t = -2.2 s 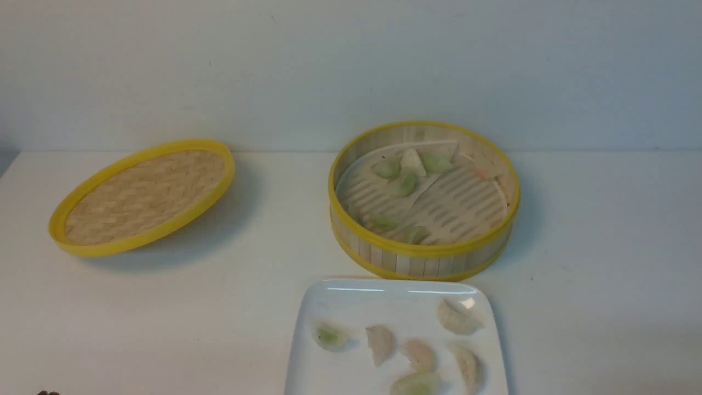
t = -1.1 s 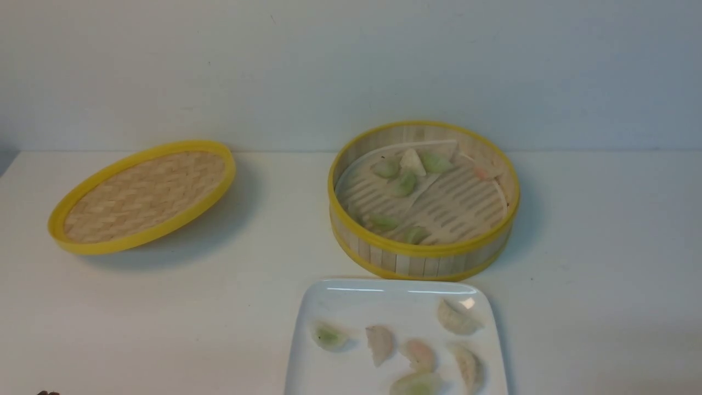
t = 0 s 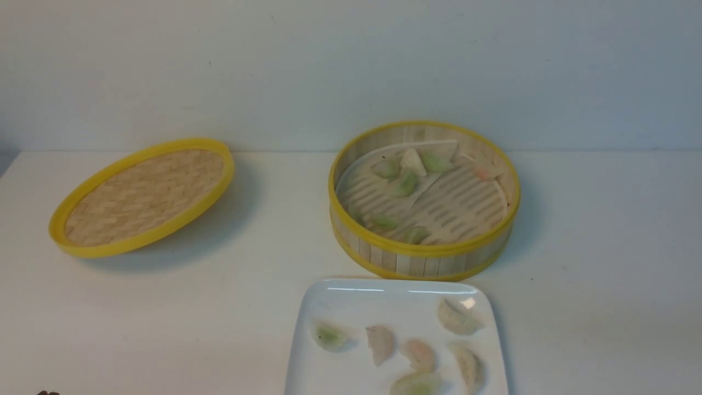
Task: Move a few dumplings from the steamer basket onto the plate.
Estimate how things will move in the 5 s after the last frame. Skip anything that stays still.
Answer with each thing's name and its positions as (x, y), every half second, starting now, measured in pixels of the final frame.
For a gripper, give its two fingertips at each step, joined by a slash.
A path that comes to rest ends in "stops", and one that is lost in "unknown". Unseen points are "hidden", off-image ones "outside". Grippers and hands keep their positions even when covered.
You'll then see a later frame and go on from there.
green dumpling: (415, 235) (415, 235) (415, 235) (415, 235) (415, 235) (416, 234) (442, 178) (466, 256) (474, 371) hidden hidden
robot's left gripper: outside (46, 382)/(46, 382) (33, 347)/(33, 347) outside (154, 370)/(155, 370) (158, 376)/(158, 376) (132, 257)/(133, 257) (248, 219)/(248, 219) (356, 212)/(356, 212) (373, 197)/(380, 202) (366, 180)/(395, 204)
robot's right gripper: outside outside outside (535, 214)/(536, 214) (438, 187)/(450, 184) (402, 235)/(436, 227) (422, 193)/(445, 188) (463, 185)/(490, 178) outside/(485, 388) outside outside

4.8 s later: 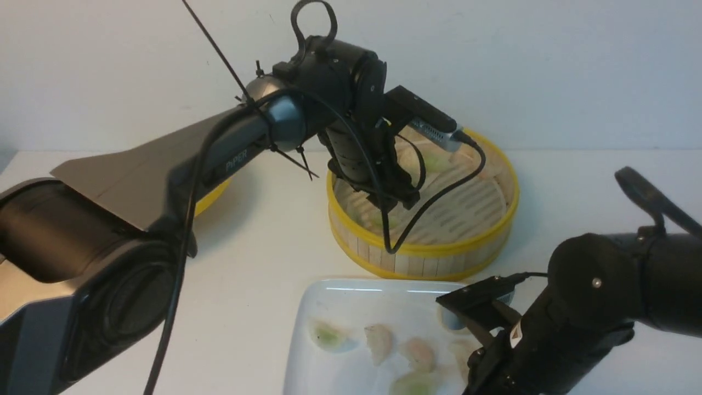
green dumpling: (382, 223) (380, 223) (373, 220) (370, 173) (334, 257) hidden hidden hidden hidden hidden hidden
green dumpling: hidden hidden hidden (380, 172) (380, 172) (380, 172) (380, 172) (379, 173) (378, 173) hidden (370, 187)
robot's left gripper: (366, 188)/(388, 205) (366, 199)/(394, 224) (378, 215)/(385, 221) (376, 165)/(385, 171) (366, 209)/(377, 214) (340, 386)/outside (380, 298)/(412, 318) (414, 140)/(415, 140) (386, 170)/(408, 183) (380, 184)/(400, 197) (380, 182)/(389, 187)
robot's right gripper: outside outside outside outside (560, 322)/(562, 322) (617, 300)/(617, 300) (617, 305)/(618, 305) (620, 316)/(620, 316) (623, 329)/(623, 329) stops

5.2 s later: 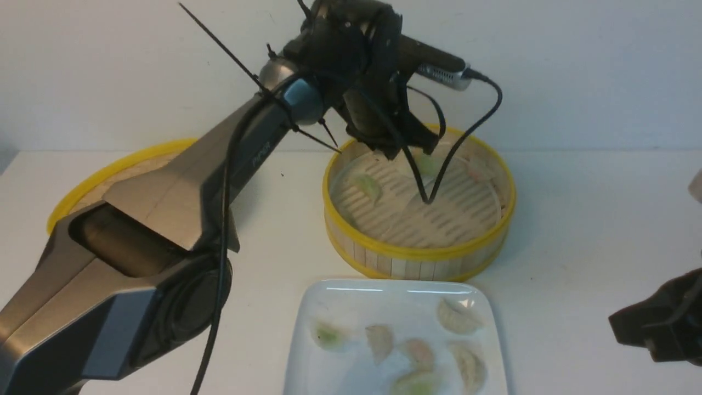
green dumpling: hidden hidden (341, 360) (342, 369) (343, 377) stops
robot's left gripper: (381, 146)/(391, 151) (422, 133)/(435, 138) (326, 354)/(337, 361) (344, 347)/(373, 366) (369, 262)/(373, 264) (219, 184)/(219, 184) (173, 294)/(173, 294) (174, 291)/(174, 291) (167, 285)/(167, 285) (78, 273)/(78, 273) (48, 394)/(48, 394)
robot's right gripper: (622, 329)/(622, 328) (640, 318)/(640, 318) (654, 310)/(654, 310) (651, 308)/(651, 308) outside outside outside outside stops

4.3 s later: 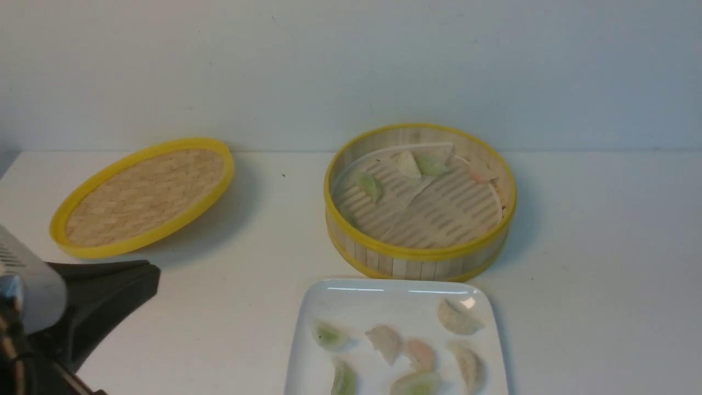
robot's left gripper: (156, 282)/(156, 282) (21, 351)/(21, 351) outside outside outside outside outside outside outside outside outside

